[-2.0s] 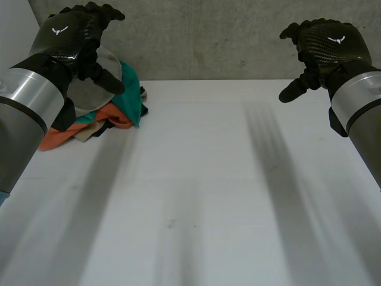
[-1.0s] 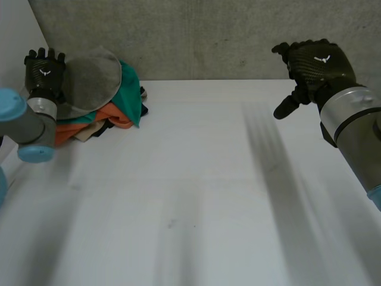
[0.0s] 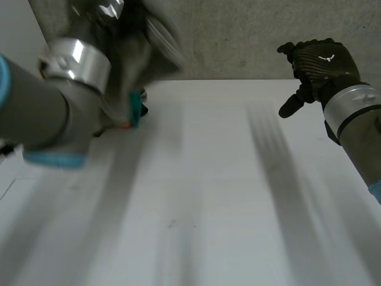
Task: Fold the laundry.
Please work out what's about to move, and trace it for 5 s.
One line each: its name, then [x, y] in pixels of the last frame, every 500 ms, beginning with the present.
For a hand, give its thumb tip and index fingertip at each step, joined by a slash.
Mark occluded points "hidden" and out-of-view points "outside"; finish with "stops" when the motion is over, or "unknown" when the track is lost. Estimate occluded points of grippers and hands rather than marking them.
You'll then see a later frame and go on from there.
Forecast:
gray towel: [131, 63] [138, 98] [146, 134] [167, 110] [205, 178] [205, 178] [205, 156] [213, 51] [208, 85] [199, 154] [216, 137]
left robot hand: [138, 30]/[137, 6] [143, 42]/[142, 23] [148, 55]/[146, 41] [111, 60]/[107, 43] [145, 161]/[157, 111] [115, 160]/[125, 109] [128, 149]/[136, 133] [107, 54]/[112, 37] [105, 96]/[111, 79] [108, 173]/[115, 156] [67, 109]/[71, 94]
right robot hand: [282, 115]/[279, 50] [234, 142]/[229, 101] [186, 168]/[179, 152] [285, 89]/[275, 63] [285, 163]/[268, 116] [311, 176]/[293, 128] [304, 159]/[293, 139] [338, 51]/[332, 33] [328, 96]/[319, 78] [305, 178]/[293, 161] [380, 103]/[374, 82]

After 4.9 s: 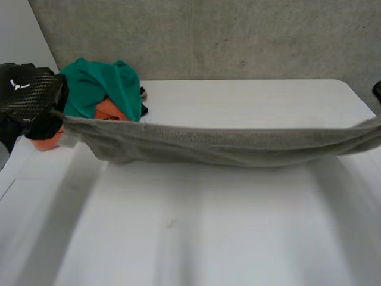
gray towel: [211, 143] [235, 113] [226, 55] [231, 157] [236, 165] [239, 156] [259, 160] [275, 166] [233, 164] [239, 166] [226, 168]
left robot hand: [58, 124]/[62, 108] [102, 51]/[107, 36] [107, 67]/[110, 52] [93, 169]/[102, 153] [121, 152]/[131, 125] [142, 129]/[153, 89] [137, 136]/[149, 86] [135, 139]/[148, 86] [148, 142]/[164, 88] [166, 146]/[183, 91] [209, 155]/[222, 100]
right robot hand: [380, 113]/[376, 92] [376, 64]/[369, 42] [346, 80]/[340, 61] [369, 179]/[350, 160] [355, 168]/[339, 138] [343, 164]/[330, 123] [345, 192]/[332, 147] [348, 136]/[335, 112] [241, 154]/[224, 130] [283, 143]/[271, 113] [254, 159]/[241, 113]

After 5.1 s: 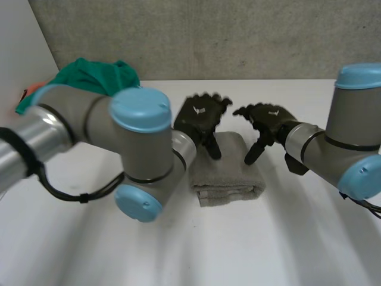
gray towel: [224, 169] [224, 169] [224, 169] [288, 138] [356, 121] [357, 124] stops
teal green towel: [85, 93] [85, 93] [85, 93] [85, 93] [85, 93] [85, 93] [85, 93] [93, 88] [124, 83] [147, 127] [171, 170]
left robot hand: [217, 157]/[230, 102] [188, 182]/[202, 129] [216, 159]/[263, 94] [219, 161]/[266, 96] [221, 161]/[270, 95] [179, 114]/[204, 49] [81, 87]/[83, 47] [94, 82]/[96, 66] [134, 43]/[137, 25] [124, 102]/[130, 83] [115, 161]/[124, 142]
right robot hand: [248, 162]/[235, 113] [263, 170]/[247, 126] [246, 202]/[239, 152] [310, 154]/[305, 121] [379, 126]/[379, 106] [363, 135]/[355, 103] [296, 153]/[279, 99] [300, 173]/[281, 117] [301, 164]/[284, 108] [281, 186]/[265, 145] [261, 209]/[246, 182]

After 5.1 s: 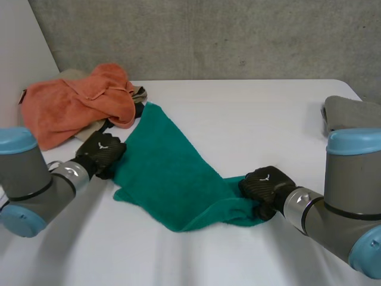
teal green towel: [176, 179] [208, 140] [208, 80] [196, 111] [204, 133] [211, 155] [211, 155] [211, 155] [211, 154] [208, 150] [204, 139]
left robot hand: [113, 173]/[123, 154] [97, 74]/[98, 60] [107, 31]/[106, 16] [108, 104]/[108, 89] [114, 145]/[118, 128] [120, 187]/[127, 166] [114, 179]/[122, 157] [108, 170]/[116, 148] [105, 162]/[113, 141] [103, 159]/[110, 141] [96, 155]/[103, 137]
right robot hand: [257, 213]/[242, 189] [311, 118]/[289, 89] [330, 19]/[320, 1] [298, 135]/[283, 110] [287, 163]/[271, 137] [276, 192]/[259, 165] [291, 192]/[274, 163] [306, 192]/[289, 161] [298, 197]/[286, 166] [301, 176]/[291, 150] [324, 139]/[312, 118]

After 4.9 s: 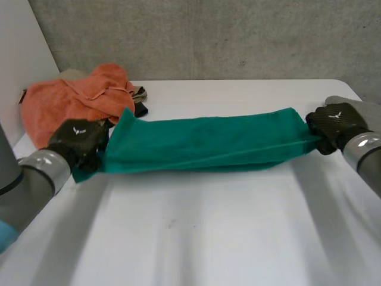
teal green towel: [202, 144] [210, 118] [209, 80] [208, 140] [215, 179] [213, 174] [212, 168] [222, 165] [217, 170] [214, 174] [216, 175]
left robot hand: [96, 166]/[104, 148] [92, 96]/[97, 79] [91, 70]/[95, 55] [99, 162]/[105, 146] [93, 192]/[102, 168] [105, 172]/[118, 140] [116, 153]/[132, 111] [104, 140]/[114, 96] [110, 143]/[121, 94] [130, 149]/[144, 95] [167, 154]/[185, 98]
right robot hand: [321, 148]/[310, 126] [335, 91]/[325, 72] [338, 63]/[332, 47] [332, 156]/[317, 135] [349, 197]/[326, 172] [332, 197]/[312, 164] [317, 196]/[299, 157] [342, 183]/[327, 156] [248, 185]/[237, 164] [198, 183]/[189, 161] [280, 166]/[265, 138]

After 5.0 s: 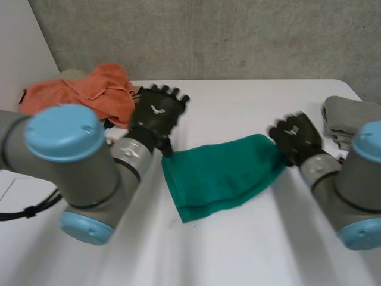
teal green towel: [217, 175] [198, 181] [198, 181] [198, 181] [196, 181] [190, 166] [354, 55] [373, 116] [373, 118] stops
left robot hand: [169, 155]/[187, 98] [147, 164]/[158, 108] [167, 204]/[171, 153] [177, 153]/[194, 92] [194, 163]/[231, 99] [193, 159]/[237, 101] [198, 128]/[242, 53] [204, 144]/[246, 74] outside outside [67, 98]/[66, 69]
right robot hand: [287, 162]/[273, 135] [195, 210]/[170, 181] [227, 195]/[206, 157] [230, 200]/[204, 153] [218, 207]/[198, 166] [210, 179]/[190, 149] [370, 63]/[366, 36] outside outside outside [287, 175]/[266, 124]

